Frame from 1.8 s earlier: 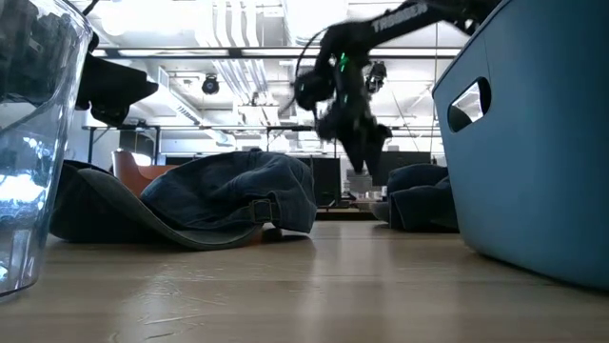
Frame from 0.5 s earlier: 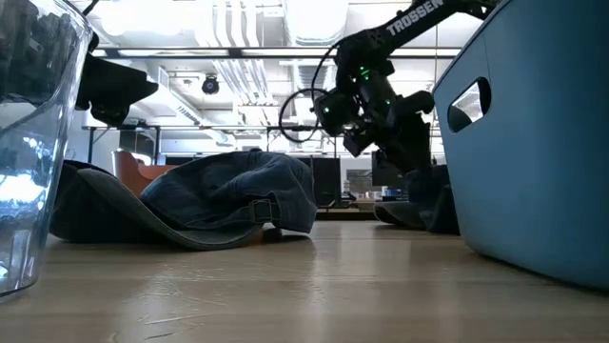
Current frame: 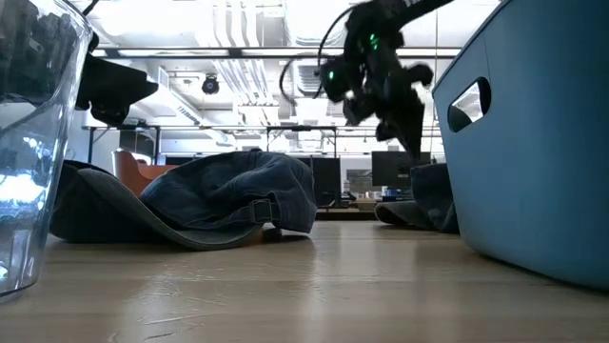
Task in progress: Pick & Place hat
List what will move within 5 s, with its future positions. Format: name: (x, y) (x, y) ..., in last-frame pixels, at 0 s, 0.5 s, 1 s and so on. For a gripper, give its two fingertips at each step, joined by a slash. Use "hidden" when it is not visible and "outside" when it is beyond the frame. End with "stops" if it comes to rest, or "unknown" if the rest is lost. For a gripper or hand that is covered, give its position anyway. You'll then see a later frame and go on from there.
dark navy cap: (447, 197) (447, 197) (447, 197) (447, 197) (447, 188) (436, 162) (339, 79) hidden hidden (84, 12) (51, 45)
right gripper: (412, 158)/(419, 159) (408, 122)/(414, 121) (416, 150)/(429, 151) (424, 178)/(444, 181) (428, 175)/(444, 176) (415, 126)/(423, 126) outside outside outside outside outside

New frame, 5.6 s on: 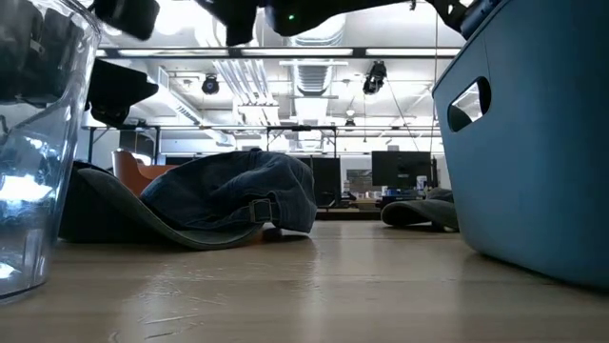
dark navy cap: (11, 86) (10, 153) (8, 220) (8, 233) stops
blue denim cap with buckle: (229, 193) (229, 193) (229, 193) (231, 197) (250, 166) (156, 69) (54, 9) (14, 36) (14, 62) (13, 91) (10, 143)
right gripper: (38, 24)/(52, 19) (126, 91)/(137, 89) (214, 158)/(221, 159) (259, 188)/(267, 190) (274, 128)/(282, 130) outside outside outside (26, 18)/(34, 15) (24, 36)/(33, 30) (33, 74)/(33, 43)

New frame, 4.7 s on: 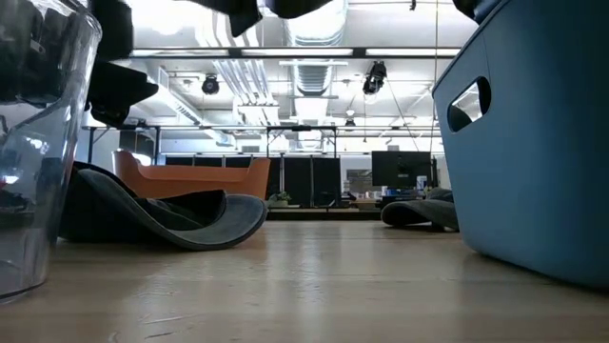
blue denim cap with buckle: (11, 110) (8, 165) (8, 188) stops
black cap with gray brim: (152, 208) (152, 208) (152, 208) (152, 208) (163, 191) (154, 207) (158, 196) (177, 148) (196, 100) (212, 68) (215, 105)
right gripper: (24, 52)/(33, 43) (40, 88)/(33, 43) (111, 50)/(98, 12) (221, 160)/(199, 137) (255, 217)/(234, 207) (258, 208)/(237, 194) (260, 225)/(239, 205) (257, 176)/(242, 162) (254, 127)/(246, 120) (254, 91)/(251, 89) (265, 106)/(262, 106)

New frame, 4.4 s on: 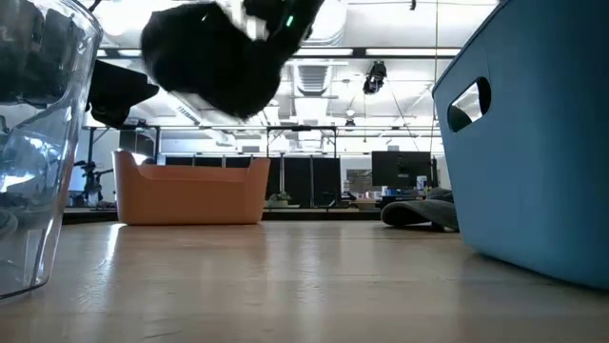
black cap with gray brim: (211, 61) (214, 97) (217, 134) (218, 164) (215, 170) stops
charcoal gray cap: (439, 210) (439, 210) (439, 210) (439, 210) (439, 210) (439, 210) (422, 212) (381, 213) (358, 212) stops
orange plastic bin: (190, 191) (197, 191) (205, 191) (210, 191) stops
right gripper: (252, 88)/(248, 86) (263, 103)/(260, 102) (274, 119)/(271, 119) (295, 133)/(292, 133) (361, 145)/(357, 146) (431, 176)/(428, 178) (438, 186)/(434, 189) (369, 186)/(359, 187) (339, 166)/(330, 166) (333, 174)/(328, 175) (285, 172)/(276, 172)

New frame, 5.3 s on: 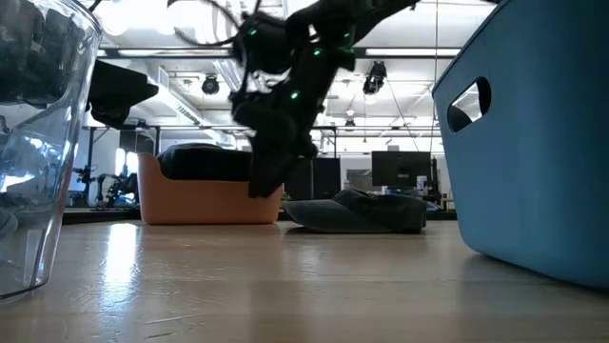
charcoal gray cap: (358, 212) (373, 212) (388, 212) (388, 212) (388, 212) (400, 211) (422, 210) (430, 210) (438, 209) (443, 201) (453, 183)
right gripper: (265, 197)/(251, 197) (300, 199)/(292, 202) (336, 201)/(333, 206) (304, 197)/(299, 199) (303, 204)/(291, 205) (322, 206)/(300, 206) (355, 209)/(341, 217) (377, 207)/(370, 221) (399, 205)/(399, 225) (425, 192)/(424, 205) (462, 160)/(461, 167)

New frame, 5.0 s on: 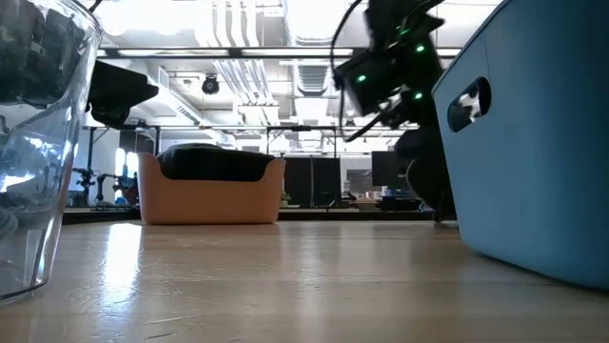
charcoal gray cap: (453, 183) (453, 181) (373, 152) (305, 139) (237, 126) (219, 142) (221, 148) (222, 151) stops
right gripper: (462, 160)/(461, 167) (471, 152)/(470, 158) (386, 124)/(383, 126) (323, 123)/(319, 125) (260, 122)/(255, 124) (238, 143)/(233, 145) (244, 133)/(235, 135) outside outside (451, 11)/(448, 15) (455, 17)/(452, 20)

